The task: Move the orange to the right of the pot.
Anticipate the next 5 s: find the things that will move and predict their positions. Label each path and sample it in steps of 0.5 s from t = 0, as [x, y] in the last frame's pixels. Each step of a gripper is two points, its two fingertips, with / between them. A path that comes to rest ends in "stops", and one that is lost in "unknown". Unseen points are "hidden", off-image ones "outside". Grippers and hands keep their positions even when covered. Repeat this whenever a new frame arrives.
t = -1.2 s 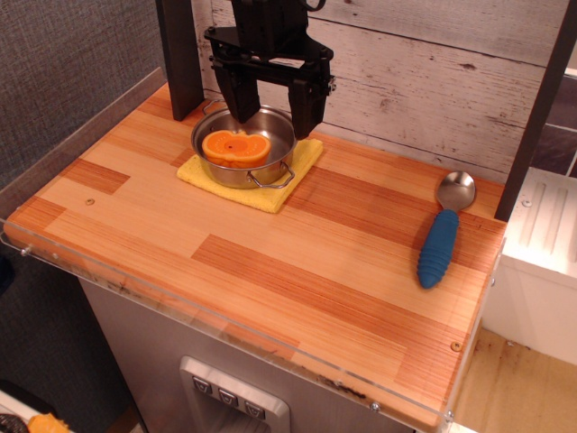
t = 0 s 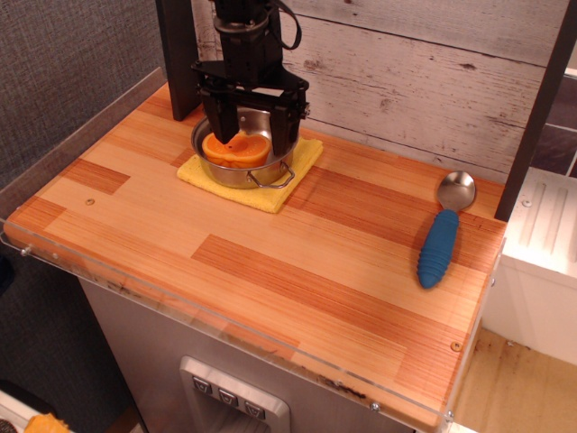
orange toy fruit half: [236, 151] [235, 147] [235, 146] [236, 114] [281, 86] [335, 123] [352, 175] stops
black robot gripper: [225, 143]/[280, 157] [218, 147]/[273, 160] [216, 152]/[264, 163] [220, 121]/[261, 131] [265, 96]/[308, 105] [318, 133]/[361, 144] [334, 185]/[376, 197] [334, 180]/[384, 193] [341, 139]/[398, 152] [272, 95]/[331, 101] [251, 99]/[310, 114]

